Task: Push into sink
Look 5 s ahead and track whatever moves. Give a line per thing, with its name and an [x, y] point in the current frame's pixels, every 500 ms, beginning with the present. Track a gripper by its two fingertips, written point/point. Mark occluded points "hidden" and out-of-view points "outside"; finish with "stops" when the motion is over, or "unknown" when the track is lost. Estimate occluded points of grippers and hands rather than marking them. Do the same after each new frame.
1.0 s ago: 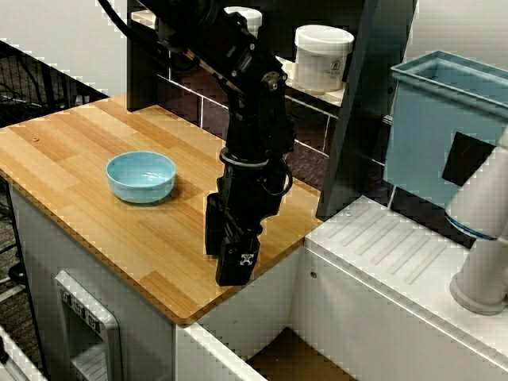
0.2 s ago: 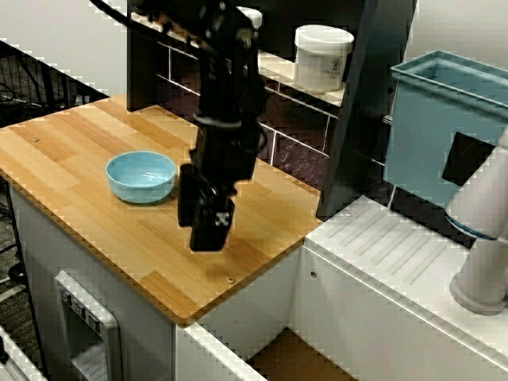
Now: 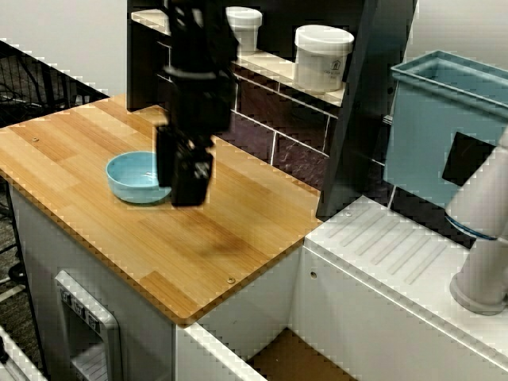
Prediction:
light blue bowl: [141, 177] [141, 177] [141, 177] [143, 177] [145, 178] [174, 199] [214, 214] [252, 230] [275, 250] [299, 354] [296, 351]
black robot gripper: [168, 185]/[187, 205] [131, 155]/[155, 173] [118, 156]/[144, 174] [139, 170]/[166, 193] [159, 184]/[189, 212] [185, 207]/[213, 238] [234, 221]/[264, 248] [267, 244]/[301, 280] [289, 271]/[325, 302] [305, 306]/[340, 342] [298, 300]/[331, 336]

